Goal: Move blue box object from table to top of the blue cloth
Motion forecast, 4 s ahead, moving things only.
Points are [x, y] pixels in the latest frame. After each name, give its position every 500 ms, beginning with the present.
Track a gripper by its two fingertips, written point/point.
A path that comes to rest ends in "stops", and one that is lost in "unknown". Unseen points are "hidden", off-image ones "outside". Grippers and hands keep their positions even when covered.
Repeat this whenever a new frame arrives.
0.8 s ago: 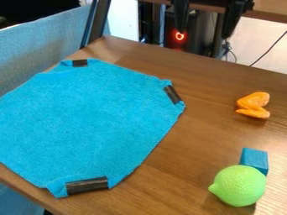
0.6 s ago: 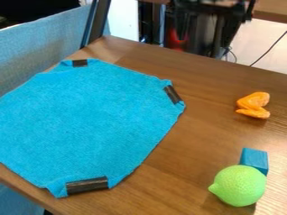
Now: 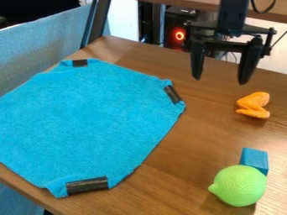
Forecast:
blue cube: [254, 163] [254, 163] [254, 163] [254, 163] [255, 162] [240, 144] [191, 105] [142, 106] [118, 134]
green lime: [239, 185] [239, 186] [240, 187] [242, 189] stops
black robot gripper: [197, 80]/[242, 85] [216, 130]/[262, 125] [227, 156]/[275, 152] [232, 170]/[280, 167] [238, 172]/[276, 170] [226, 153]/[258, 150] [177, 114]/[208, 106] [131, 116]/[159, 104] [109, 144]/[133, 133]

